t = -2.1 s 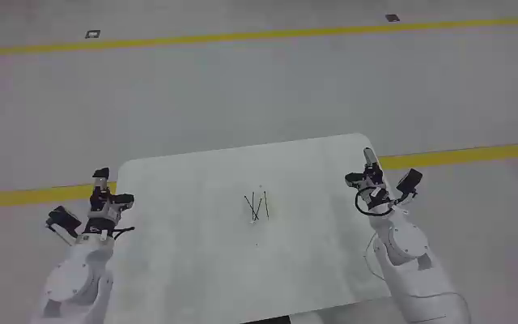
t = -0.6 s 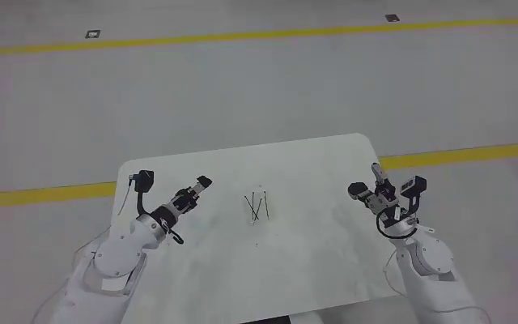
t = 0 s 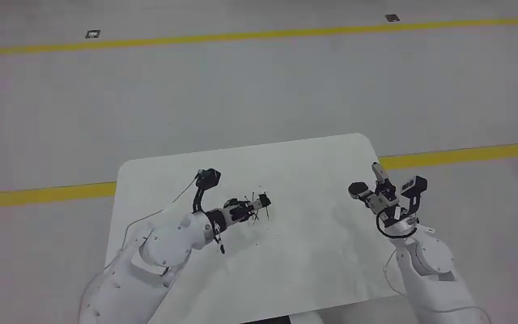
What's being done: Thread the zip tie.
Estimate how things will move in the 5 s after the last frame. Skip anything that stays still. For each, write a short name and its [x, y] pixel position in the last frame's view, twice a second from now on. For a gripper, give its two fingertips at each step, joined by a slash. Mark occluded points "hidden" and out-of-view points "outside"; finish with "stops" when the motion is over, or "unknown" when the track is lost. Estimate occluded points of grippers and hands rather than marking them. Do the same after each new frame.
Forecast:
left gripper: [269, 198]/[245, 205] [279, 206]/[254, 206] [296, 213]/[259, 199] [301, 209]/[263, 197] [302, 203]/[265, 195] [301, 201]/[265, 197] [291, 201]/[259, 197] [282, 200]/[260, 197] [276, 201]/[260, 197] stops

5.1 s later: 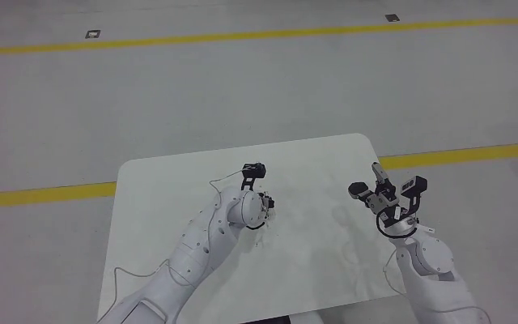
black zip tie: [266, 205] [268, 205] [270, 206] [277, 199] [288, 202] [294, 214] [297, 227] [300, 229] [300, 231] [296, 230] [295, 232]
left gripper: [274, 203]/[264, 200] [274, 205]/[267, 203] [274, 205]/[270, 204] [281, 200]/[277, 198] [290, 202]/[288, 199] [294, 213]/[294, 209] [297, 226]/[297, 221] [299, 229]/[300, 224] [299, 230]/[300, 226] [295, 230]/[296, 226] [294, 232]/[295, 228]
right gripper: [375, 163]/[350, 188] [375, 163]/[350, 188] [375, 163]/[350, 188] [375, 163]/[350, 188] [374, 162]/[348, 186] [368, 174]/[341, 194] [357, 190]/[331, 204] [329, 198]/[312, 209] [312, 204]/[302, 213] [301, 207]/[298, 214] [299, 211]/[298, 215]

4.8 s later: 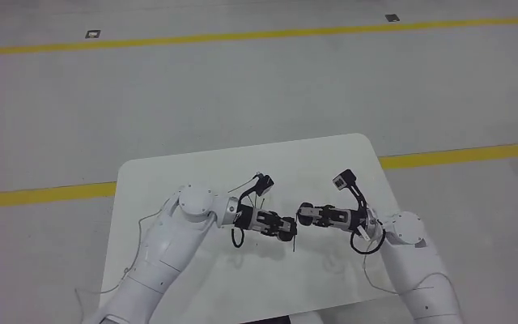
black zip tie: [295, 231] [295, 234] [295, 235] [295, 233] [297, 211] [295, 203] [293, 197] [291, 196] [289, 194] stops
left gripper: [294, 231]/[295, 227] [294, 234]/[296, 230] [295, 235]/[296, 231] [295, 232]/[294, 230] [296, 206]/[283, 219] [292, 194]/[284, 210] [289, 186]/[286, 203] [292, 186]/[289, 200] stops
right gripper: [299, 211]/[299, 215] [297, 213]/[297, 217] [295, 215]/[296, 218] [297, 215]/[298, 218] [306, 197]/[305, 202] [306, 191]/[304, 197] [305, 187]/[303, 193] [302, 187]/[300, 193] [299, 187]/[297, 193] [299, 185]/[297, 191] [303, 182]/[301, 189]

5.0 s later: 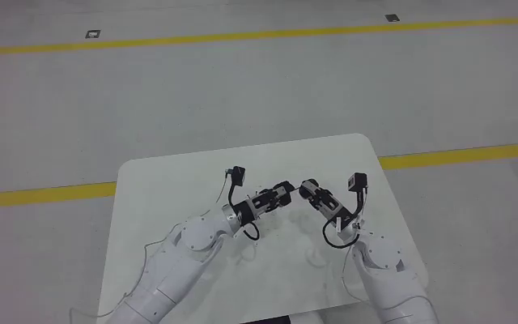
black zip tie: [291, 191] [295, 190] [289, 192] [284, 194] [282, 195] [280, 194] [279, 194] [278, 194] [278, 194] [262, 197] [247, 199]
left gripper: [292, 185]/[290, 196] [290, 183]/[288, 194] [293, 185]/[291, 196] [293, 186]/[292, 196] [292, 189]/[293, 194] [289, 189]/[291, 194] [288, 188]/[290, 194] [287, 188]/[289, 194] [287, 188]/[288, 194] [270, 190]/[272, 195] [255, 192]/[257, 198]
right gripper: [303, 182]/[301, 189] [308, 181]/[305, 187] [301, 182]/[299, 188] [297, 183]/[295, 190] [295, 185]/[295, 190] [295, 185]/[294, 190] [297, 184]/[296, 191] [299, 184]/[298, 193] [301, 183]/[299, 194] [307, 184]/[304, 198] [308, 185]/[304, 201]

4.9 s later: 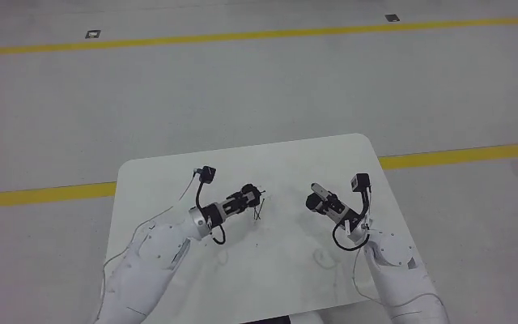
black zip tie: [249, 198] [240, 202] [240, 202] [236, 202] [214, 198] stops
left gripper: [257, 191]/[259, 197] [246, 196]/[248, 201] [246, 196]/[248, 201] [242, 195]/[244, 200] [221, 191]/[223, 197] stops
right gripper: [312, 185]/[308, 201] [288, 188]/[291, 201] [266, 194]/[277, 205] [250, 191]/[266, 202] [247, 190]/[264, 201] [240, 194]/[258, 202] [241, 195]/[259, 203] [247, 196]/[261, 204] [253, 199]/[260, 205] stops

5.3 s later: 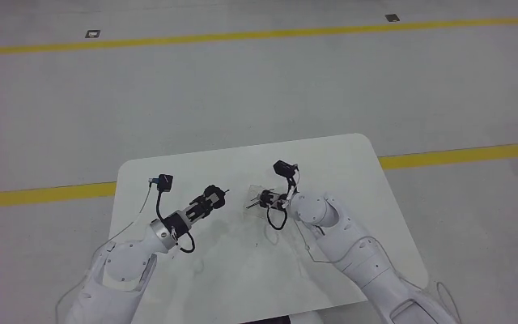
black zip tie: [260, 199] [260, 199] [260, 200] [264, 201] [271, 203] [273, 203] [274, 203] stops
black zip tie: [262, 194] [262, 194] [262, 195] [265, 197] [270, 199] [271, 199] [270, 200] [271, 201] [272, 200] [277, 188] [282, 179]
black zip tie: [258, 202] [258, 202] [258, 203] [263, 205] [270, 207] [273, 207] [273, 207] stops
clear plastic box: [259, 202] [259, 202] [259, 203] [264, 205] [271, 207] stops
right gripper: [258, 196]/[262, 202] [256, 195]/[262, 202] [252, 200]/[261, 205] [254, 203]/[265, 207] [261, 202]/[272, 206] [265, 200]/[271, 206] [267, 200]/[270, 205] [267, 201]/[270, 206] [268, 202]/[270, 205] [273, 191]/[274, 194] [277, 182]/[278, 186]

